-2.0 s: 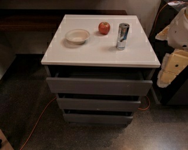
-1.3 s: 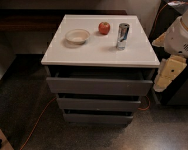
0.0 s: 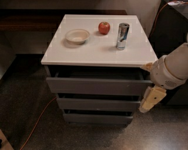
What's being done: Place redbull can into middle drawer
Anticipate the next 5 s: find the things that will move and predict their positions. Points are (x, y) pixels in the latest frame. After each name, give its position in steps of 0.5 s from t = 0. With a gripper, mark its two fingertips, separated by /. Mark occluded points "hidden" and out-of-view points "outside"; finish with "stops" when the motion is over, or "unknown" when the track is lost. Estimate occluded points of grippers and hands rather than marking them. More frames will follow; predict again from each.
robot gripper with yellow fingers: (141, 67)/(142, 111) (137, 68)/(136, 110) (132, 69)/(131, 109) (128, 70)/(127, 107) (121, 74)/(121, 110) (118, 81)/(118, 117) (116, 88)/(116, 123) (115, 90)/(116, 124) (113, 96)/(114, 129) (112, 99)/(112, 130) (111, 100)/(111, 130)

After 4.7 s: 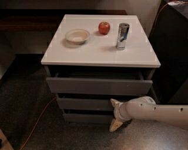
gray middle drawer: (98, 103) (98, 103) (98, 103) (98, 103) (98, 103) (98, 104) (98, 105) (97, 107) (97, 108) (97, 110) (97, 111)
robot gripper with yellow fingers: (111, 100)/(111, 131) (111, 99)/(111, 129) (112, 97)/(110, 125) (113, 96)/(111, 119) (111, 97)/(109, 112) (111, 99)/(109, 111) (110, 102)/(109, 109) (109, 106)/(109, 114) (109, 108)/(108, 116) (108, 111)/(107, 119) (107, 114)/(106, 122)

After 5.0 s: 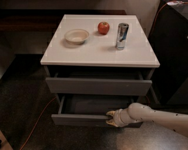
gray middle drawer: (97, 111) (97, 112) (98, 114) (98, 115) (98, 117) (98, 117) (98, 118) stops
robot gripper with yellow fingers: (107, 114)/(106, 122) (106, 116)/(106, 123) (105, 121)/(105, 127) (104, 122)/(104, 129) (104, 125)/(103, 131) (103, 127)/(102, 133) (102, 128)/(102, 134) (101, 129)/(101, 135) (100, 125)/(100, 133) (99, 118)/(98, 129) (100, 103)/(100, 132)

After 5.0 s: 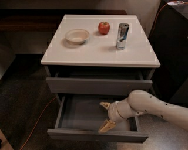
robot gripper with yellow fingers: (100, 103)/(100, 132) (101, 93)/(102, 128) (102, 84)/(103, 121) (104, 72)/(106, 109) (104, 71)/(106, 108) (110, 59)/(111, 96) (120, 43)/(119, 79) (129, 37)/(123, 67) (134, 34)/(122, 58) (135, 30)/(120, 50) (134, 25)/(116, 43)

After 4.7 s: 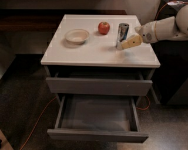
silver and blue Red Bull can: (123, 36) (123, 36) (123, 36) (122, 37) (117, 39) (109, 42) (102, 50) (98, 63) (99, 79) (101, 91) (103, 98)
robot gripper with yellow fingers: (135, 29)/(118, 47) (133, 23)/(116, 41) (127, 23)/(115, 35) (124, 25)/(117, 32) (117, 27)/(113, 35) (109, 29)/(105, 39) (101, 36)/(98, 48) (97, 49)/(94, 61) (98, 66)/(94, 78) (99, 78)/(95, 91) (101, 88)/(98, 99)

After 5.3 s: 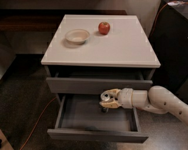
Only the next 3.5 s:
silver and blue Red Bull can: (105, 103) (107, 105) (109, 107) (110, 109) (109, 110) (108, 111) stops
robot gripper with yellow fingers: (103, 93)/(100, 103) (105, 96)/(102, 105) (107, 98)/(104, 108) (108, 101)/(105, 110) (108, 103)/(104, 111) (107, 104)/(104, 112) stops

